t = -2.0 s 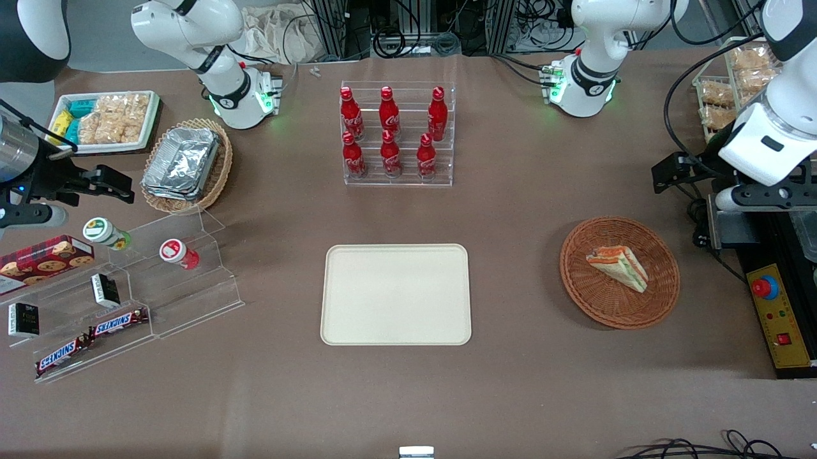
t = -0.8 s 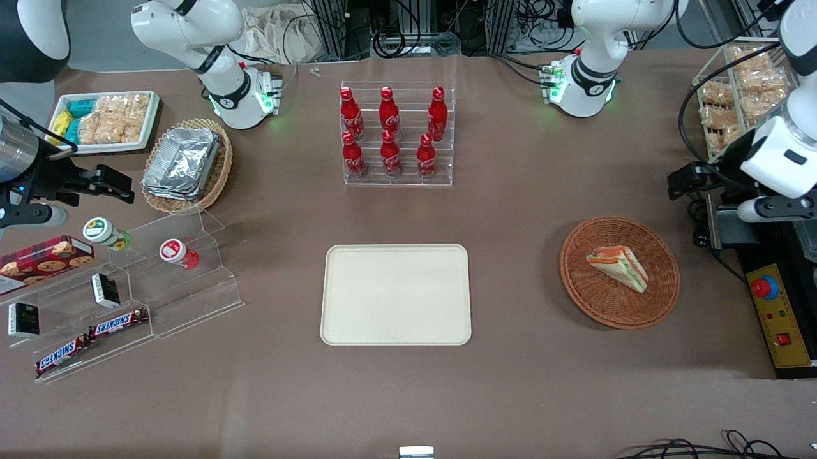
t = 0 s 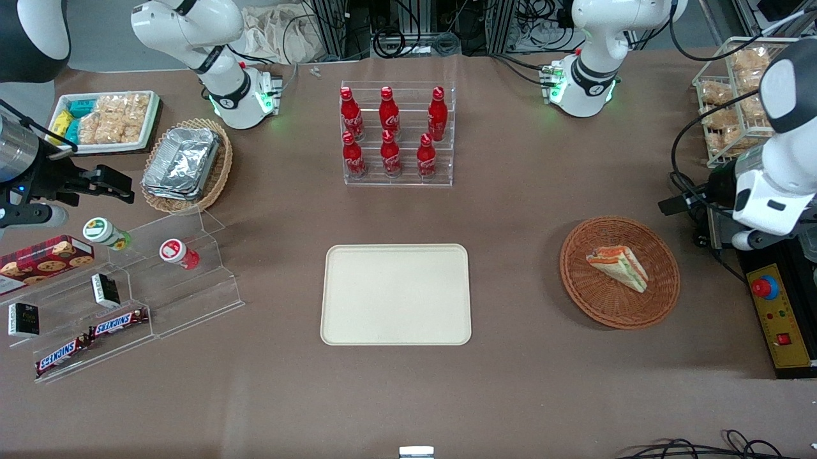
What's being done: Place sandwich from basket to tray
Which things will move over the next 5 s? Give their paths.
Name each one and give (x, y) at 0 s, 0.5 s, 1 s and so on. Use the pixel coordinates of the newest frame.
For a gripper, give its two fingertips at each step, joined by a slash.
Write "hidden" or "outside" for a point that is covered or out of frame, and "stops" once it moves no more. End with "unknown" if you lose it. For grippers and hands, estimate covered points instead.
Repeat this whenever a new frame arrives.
wrapped triangular sandwich: (619, 266) (619, 266) (619, 266) (619, 266) (623, 264) (633, 257) (625, 248) (541, 236) (508, 249) (474, 261) (466, 265)
gripper: (665, 216)/(704, 199) (643, 242)/(674, 219) (630, 275)/(649, 247) (617, 278)/(632, 251) (615, 277)/(625, 259) (627, 270)/(631, 263) (623, 253)/(629, 246) (533, 232)/(540, 229) (487, 239)/(494, 238) (465, 252)/(472, 251) (459, 257)/(466, 256)

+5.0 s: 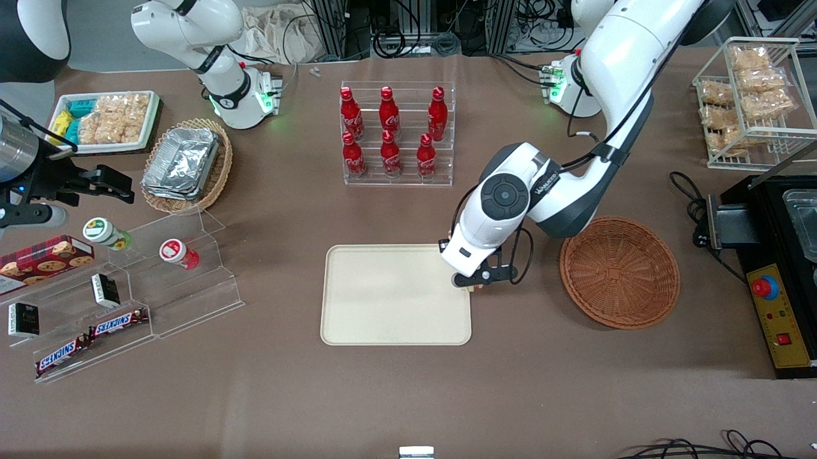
wrapped triangular sandwich: (466, 265) (462, 268) (457, 274) (453, 278) stops
gripper: (459, 257)/(466, 256) (456, 261)/(463, 260) (451, 273)/(458, 272) (445, 275)/(451, 274) (447, 279)/(453, 279) (442, 280)/(457, 280) (436, 280)/(462, 279) (430, 279)/(464, 278) (430, 284)/(464, 282) (438, 287)/(474, 282) (473, 296)/(511, 284)

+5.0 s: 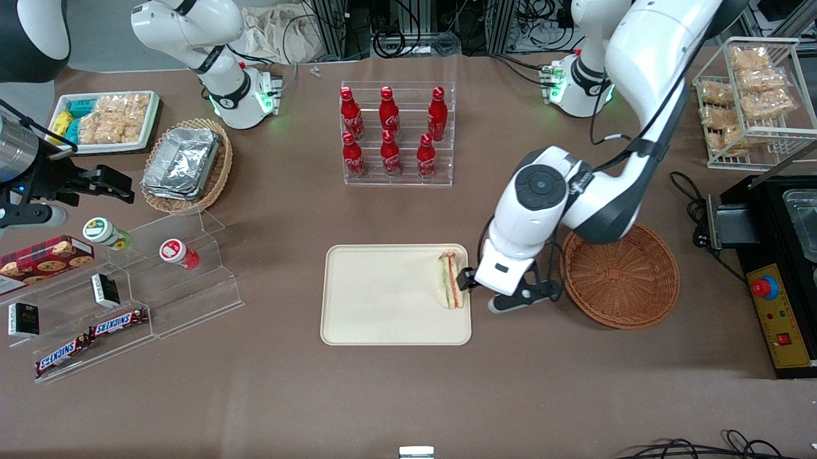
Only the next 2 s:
gripper: (469, 296)/(507, 285) (509, 293)/(547, 275) (519, 269)/(559, 254) (579, 243)/(623, 232) (659, 208)/(707, 201)

